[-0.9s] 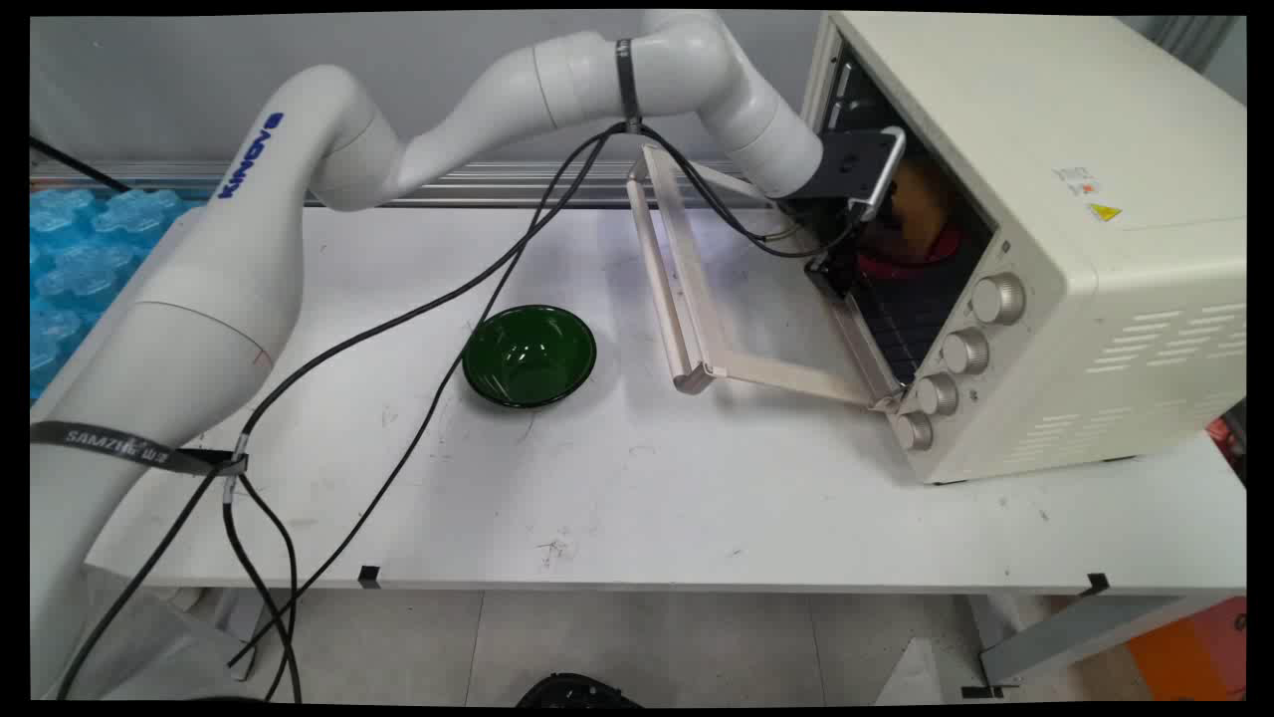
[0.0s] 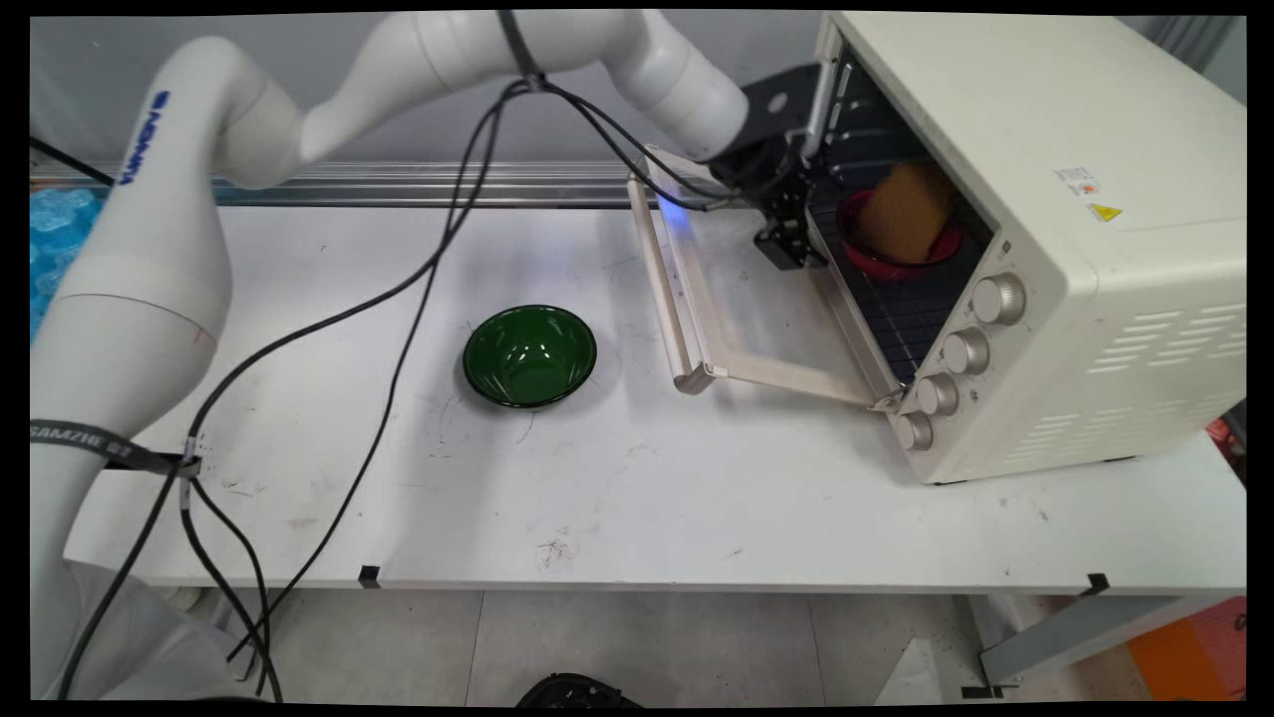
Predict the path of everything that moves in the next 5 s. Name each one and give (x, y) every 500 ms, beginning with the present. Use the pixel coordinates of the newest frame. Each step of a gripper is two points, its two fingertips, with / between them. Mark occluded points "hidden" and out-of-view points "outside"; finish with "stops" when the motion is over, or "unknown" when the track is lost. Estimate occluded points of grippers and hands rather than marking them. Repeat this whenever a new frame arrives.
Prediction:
toaster oven glass door: (748, 277) (748, 277) (748, 277) (748, 277) (748, 277) (748, 277) (748, 277) (748, 277) (748, 277) (760, 264) (784, 243)
black two-finger gripper: (798, 269)/(822, 261) (758, 232)/(774, 222) (701, 213)/(714, 203) (646, 222)/(658, 208) (609, 251)/(619, 241) (598, 258)/(608, 250) (618, 272)/(627, 264) (639, 286)/(648, 278) (667, 287)/(675, 281) (691, 272)/(697, 264) (723, 235)/(731, 225)

